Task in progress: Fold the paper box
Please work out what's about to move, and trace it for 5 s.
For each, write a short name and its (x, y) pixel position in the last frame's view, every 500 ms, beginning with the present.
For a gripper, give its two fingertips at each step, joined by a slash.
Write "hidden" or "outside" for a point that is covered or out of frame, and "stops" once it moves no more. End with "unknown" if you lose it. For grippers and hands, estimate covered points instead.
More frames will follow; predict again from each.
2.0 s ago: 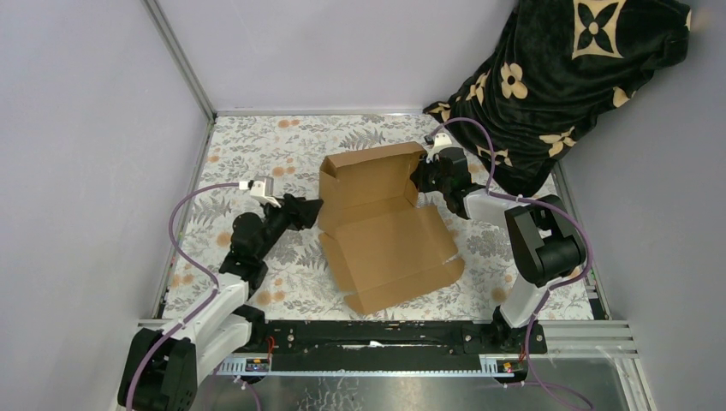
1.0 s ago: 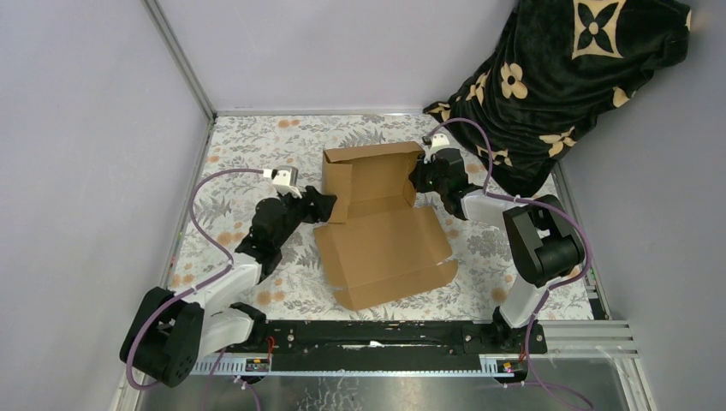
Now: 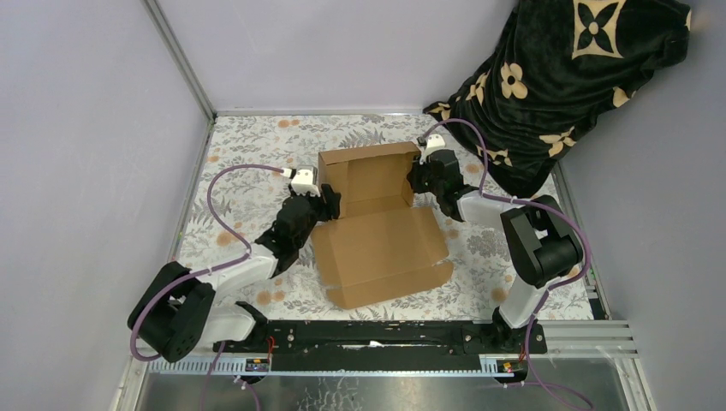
brown cardboard box: (378, 225) (373, 224) (368, 228) (362, 233) (358, 236) (356, 238) (361, 245) (366, 252) (371, 256) stops
robot's left gripper: (322, 192)/(339, 193) (319, 190)/(327, 190) (315, 191)/(318, 190) (314, 187)/(316, 187) (315, 177)/(317, 177) (315, 181)/(317, 181) (310, 181)/(320, 181) (311, 179)/(325, 179) (315, 188)/(322, 189) (317, 201)/(322, 201) (320, 210)/(326, 210)
robot's right gripper: (409, 177)/(409, 177) (407, 179)/(408, 179) (407, 183)/(407, 183) (410, 192)/(410, 192) (412, 200)/(412, 200) stops

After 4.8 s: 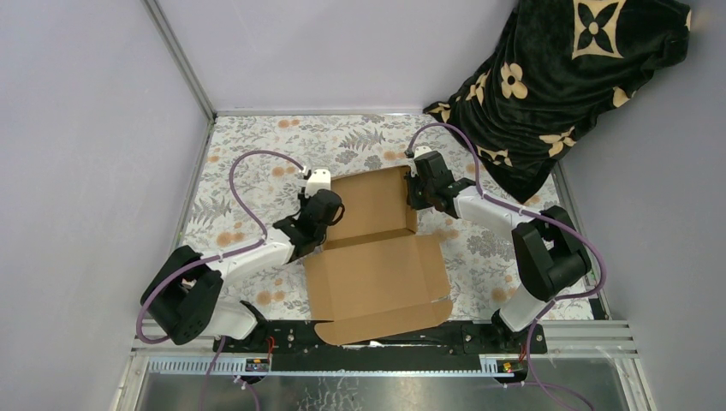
robot's left gripper: (318, 207)/(324, 207) (321, 212)/(321, 212) (323, 210)/(323, 210) (325, 207)/(325, 207) (325, 205)/(327, 205) (324, 206)/(339, 207) (325, 202)/(344, 204) (317, 202)/(337, 202) (318, 221)/(333, 220) (324, 234)/(329, 234) (326, 234)/(326, 234)

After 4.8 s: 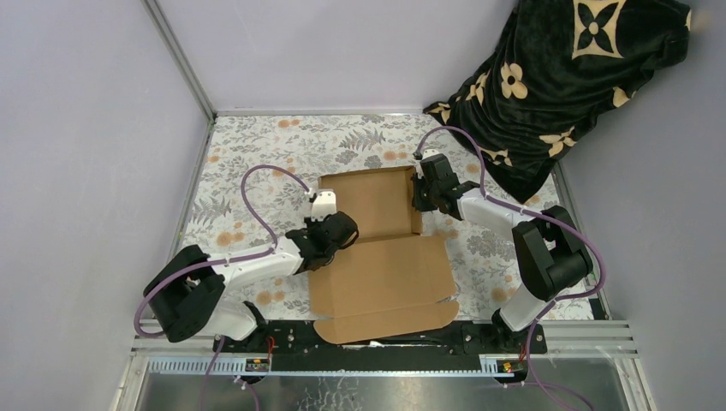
brown cardboard box: (378, 258) (379, 260) (381, 261) (386, 262) (395, 255) (400, 241) (400, 238) (398, 242) (397, 243) (389, 240) (391, 241)
robot's left gripper: (326, 235)/(326, 235) (315, 236)/(328, 236) (317, 228)/(329, 227) (320, 226)/(330, 225) (321, 223)/(331, 222) (320, 225)/(331, 224) (309, 216)/(321, 214) (316, 204)/(327, 201) (299, 197)/(312, 193) (279, 219)/(289, 214) (281, 220)/(295, 212)
robot's right gripper: (415, 203)/(415, 203) (415, 203)/(415, 203) (415, 205)/(418, 205) (421, 211)/(421, 211) (420, 198)/(420, 198) (415, 186)/(415, 186) stops

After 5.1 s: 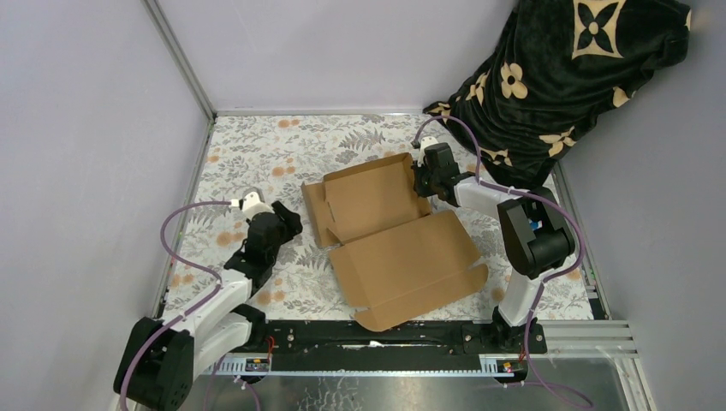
robot's left gripper: (284, 221)/(298, 214) (294, 220)/(307, 214) (303, 216)/(315, 211) (309, 213)/(321, 208) (314, 211)/(325, 207) (328, 209)/(339, 206) (332, 209)/(345, 206) (332, 214)/(346, 211) (335, 221)/(341, 221) stops
robot's right gripper: (416, 188)/(416, 188) (415, 188)/(415, 188) (415, 188)/(415, 188) (415, 189)/(415, 189) (416, 190)/(416, 190) (415, 190)/(415, 190) (416, 191)/(416, 191) (417, 192)/(417, 192) (421, 200)/(421, 200) (425, 203)/(425, 203) (429, 206)/(429, 206)

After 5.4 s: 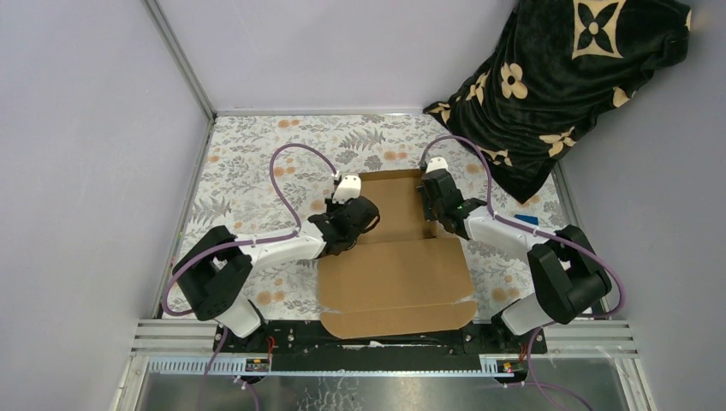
robot's right gripper: (430, 205)/(430, 205) (431, 202)/(431, 202) (427, 204)/(437, 202) (425, 198)/(440, 195) (416, 210)/(428, 206) (428, 206)/(431, 205) (430, 201)/(432, 200) (427, 200)/(429, 199) (424, 204)/(434, 198) (421, 197)/(436, 191) (420, 196)/(433, 191)

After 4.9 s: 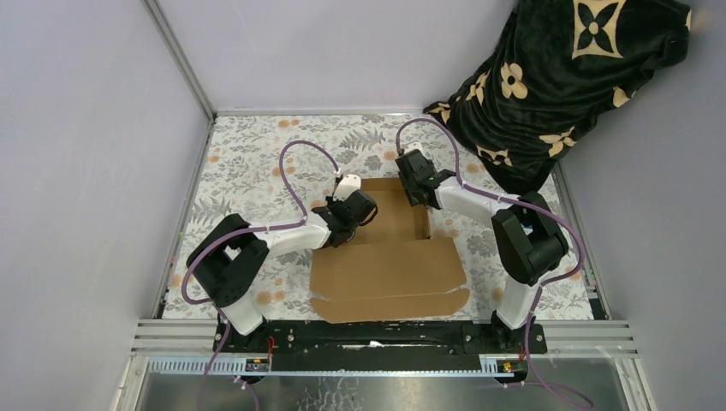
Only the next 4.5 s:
robot's right gripper: (419, 195)/(433, 190) (423, 203)/(431, 199) (425, 206)/(430, 204) (429, 205)/(434, 203) (431, 198)/(435, 196) (430, 197)/(434, 195) (427, 204)/(435, 201) (425, 218)/(428, 217) (429, 212)/(431, 212) (433, 205)/(435, 205)

